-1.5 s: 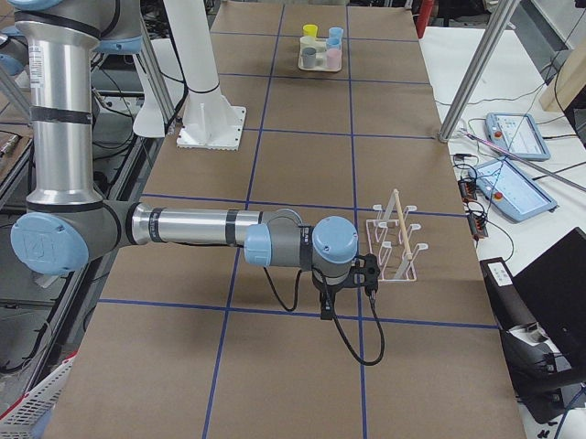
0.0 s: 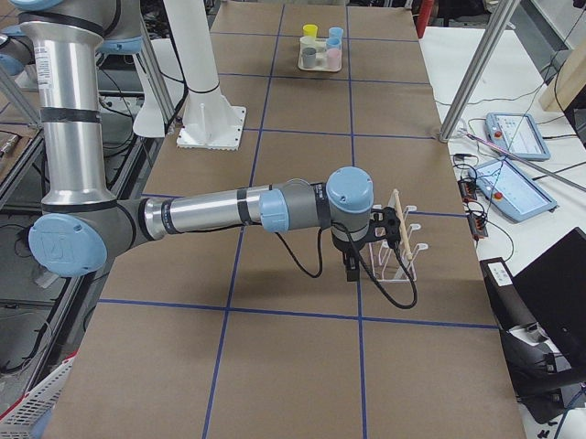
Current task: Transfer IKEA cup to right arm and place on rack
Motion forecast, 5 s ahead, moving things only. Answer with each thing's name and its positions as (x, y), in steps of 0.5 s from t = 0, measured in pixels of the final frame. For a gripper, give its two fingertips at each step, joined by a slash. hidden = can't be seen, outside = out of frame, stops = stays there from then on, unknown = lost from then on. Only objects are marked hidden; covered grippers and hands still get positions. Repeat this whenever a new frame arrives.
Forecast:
yellow cup: (309, 32) (309, 32) (309, 32) (309, 32) (309, 32) (309, 32) (309, 31) (309, 31) (310, 25) (313, 13) (327, 6)
robot's left gripper: outside (315, 1)/(316, 8) (308, 6)/(309, 12) (308, 12)/(310, 19) (309, 18)/(311, 24) (310, 22)/(311, 28) (309, 26)/(310, 30) (308, 29)/(308, 29) (309, 19)/(309, 19) (312, 5)/(312, 5) outside
robot's right gripper: (347, 242)/(351, 274) (350, 211)/(351, 242) (355, 181)/(355, 211) (357, 164)/(356, 192) (359, 152)/(357, 178) (361, 147)/(360, 172) (360, 142)/(361, 167) (360, 137)/(361, 161) (361, 131)/(363, 155) (361, 128)/(363, 152) (361, 123)/(363, 145)

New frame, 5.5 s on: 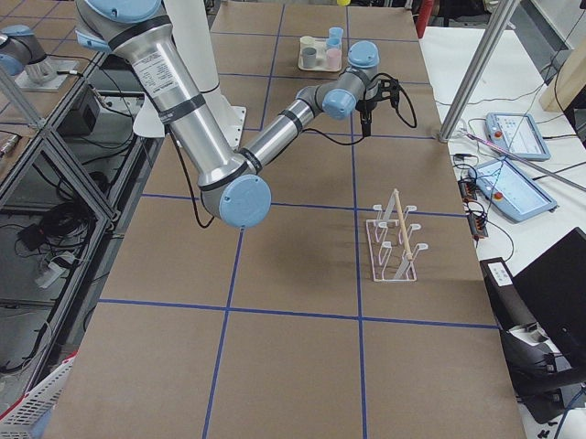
yellow cup: (343, 0) (353, 11) (355, 17) (356, 22) (356, 28) (354, 34) (351, 41) (349, 47) stops
robot's left gripper: outside (347, 3)/(347, 3) (349, 19)/(350, 19) (349, 27)/(349, 27) (348, 34)/(348, 33) (346, 47)/(347, 46) (344, 50)/(344, 50) (339, 55)/(339, 55) stops
robot's right gripper: (365, 114)/(366, 135) (369, 102)/(365, 125) (370, 84)/(364, 108) (364, 64)/(356, 89) (362, 50)/(352, 75) (359, 41)/(349, 66) stops

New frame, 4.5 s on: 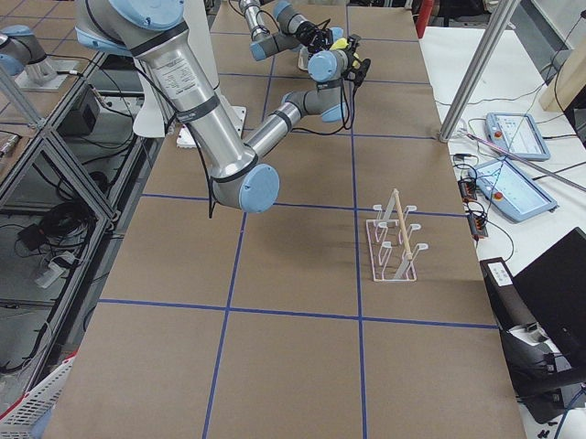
yellow cup: (347, 50) (347, 51) (347, 51) (347, 51) (348, 53) (350, 55) (355, 58) (362, 65) (373, 81) (384, 98) (386, 146)
robot's left gripper: (335, 59)/(335, 58) (335, 59)/(336, 58) (336, 58)/(336, 58) (337, 61)/(337, 61) (337, 60)/(337, 59) (331, 67)/(340, 51) (328, 68)/(340, 46) (327, 67)/(340, 46) (322, 58)/(334, 37) (321, 53)/(331, 32) (326, 51)/(334, 34)
robot's right gripper: (357, 45)/(347, 69) (357, 45)/(347, 69) (357, 45)/(347, 69) (357, 45)/(347, 69) (356, 49)/(349, 67) (357, 49)/(350, 67) (362, 50)/(354, 68) (371, 58)/(363, 76) (378, 65)/(371, 84) (392, 92)/(386, 113) (396, 137)/(394, 160)

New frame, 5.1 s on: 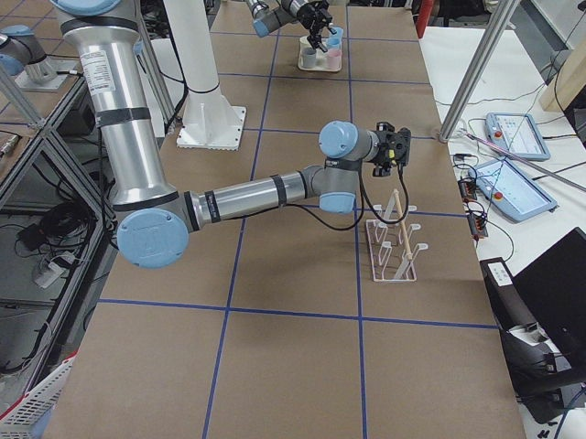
yellow cup: (386, 152) (386, 192) (385, 223) (384, 231) (384, 237) (389, 238) (391, 238) (390, 238) (389, 241) (386, 245) (384, 249)
robot's left gripper: (327, 50)/(335, 34) (332, 39)/(339, 28) (333, 31)/(340, 26) stops
robot's right gripper: (396, 143)/(394, 165) (389, 187)/(391, 210) (397, 219)/(402, 241) (395, 224)/(400, 244) (394, 227)/(400, 246) (397, 227)/(404, 245) (396, 228)/(402, 245) (396, 228)/(403, 245) (397, 230)/(404, 247) (398, 233)/(404, 251) (396, 232)/(404, 253)

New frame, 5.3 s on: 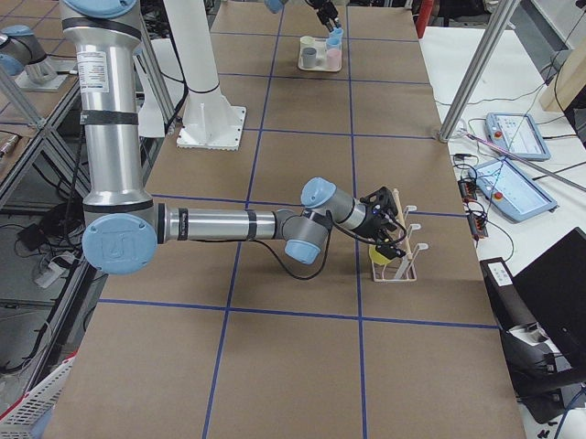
robot's left gripper: (333, 31)/(339, 28) (332, 31)/(338, 28) (333, 19)/(339, 19) (323, 14)/(327, 18) (319, 11)/(321, 17) (331, 7)/(332, 15) (337, 11)/(336, 18) (339, 15)/(339, 22) (340, 18)/(339, 25) (338, 23)/(338, 30) (337, 27)/(336, 33)
robot's right gripper: (395, 230)/(403, 254) (392, 215)/(399, 240) (379, 182)/(383, 209) (368, 143)/(368, 171) (361, 127)/(360, 154) (357, 119)/(354, 146) (355, 112)/(352, 138) stops

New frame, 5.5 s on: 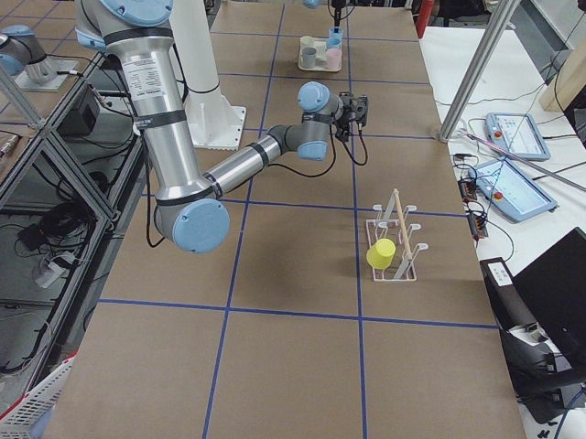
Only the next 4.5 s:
light blue cup: (336, 36) (338, 29) (341, 23) (350, 15) (360, 8) (369, 0) (359, 15) (348, 30) (342, 42) (342, 49)
robot's left gripper: (336, 30)/(335, 33) (334, 32)/(334, 32) (340, 17)/(340, 17) (346, 12)/(346, 12) (358, 2)/(358, 2) outside (356, 10)/(356, 10) (342, 25)/(342, 25) (336, 43)/(336, 43) (335, 50)/(335, 50)
robot's right gripper: (353, 109)/(351, 134) (353, 108)/(351, 133) (353, 109)/(350, 135) (352, 110)/(349, 135) (351, 109)/(348, 134) (351, 109)/(347, 135) (350, 108)/(346, 133) (350, 107)/(345, 132) (349, 101)/(343, 126) (349, 90)/(340, 115)

